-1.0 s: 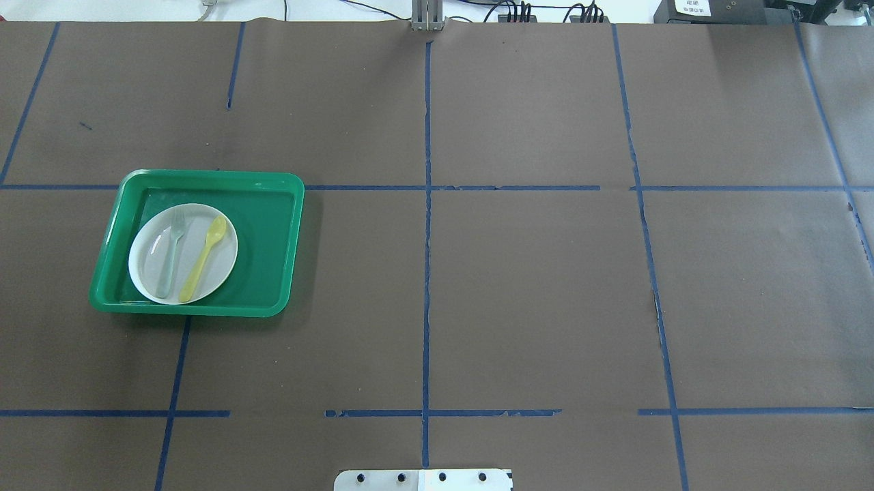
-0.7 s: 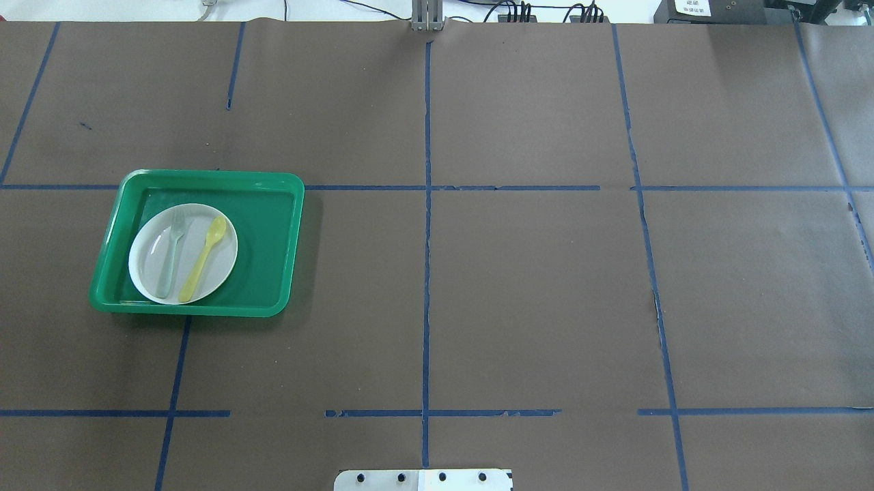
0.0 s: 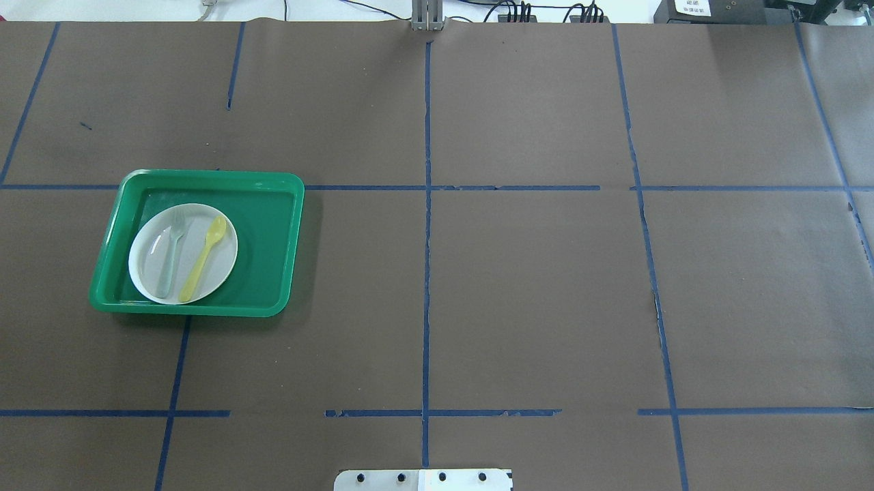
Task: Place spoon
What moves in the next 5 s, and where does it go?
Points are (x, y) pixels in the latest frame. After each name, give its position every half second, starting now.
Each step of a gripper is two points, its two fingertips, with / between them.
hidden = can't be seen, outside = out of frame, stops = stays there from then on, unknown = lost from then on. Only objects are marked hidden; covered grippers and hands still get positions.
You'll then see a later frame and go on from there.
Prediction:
robot's left gripper: outside outside outside (114, 193)/(157, 204) (165, 221)/(200, 233) (183, 233)/(215, 245) (188, 240)/(217, 251) (192, 244)/(216, 253) (196, 246)/(213, 253) stops

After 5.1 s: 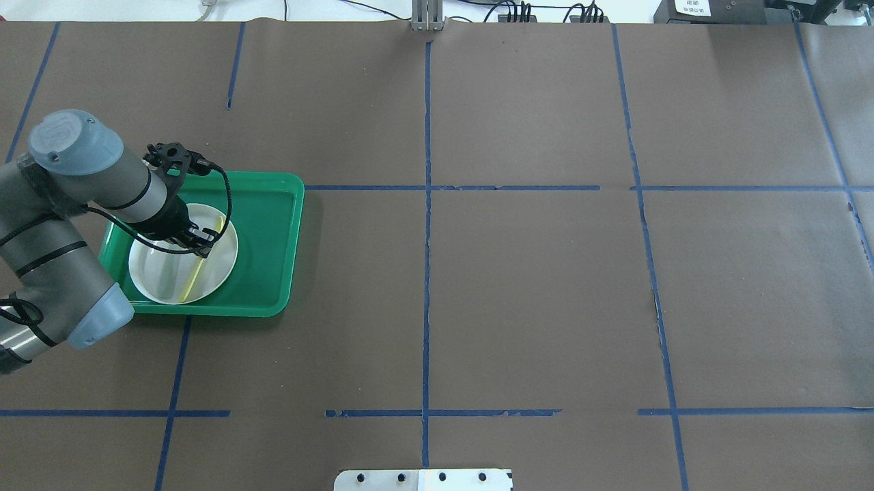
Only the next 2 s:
robot's left gripper: (202, 250)/(205, 251) (205, 249)/(205, 250) (202, 250)/(203, 250) (159, 227)/(169, 232) (12, 172)/(56, 192)

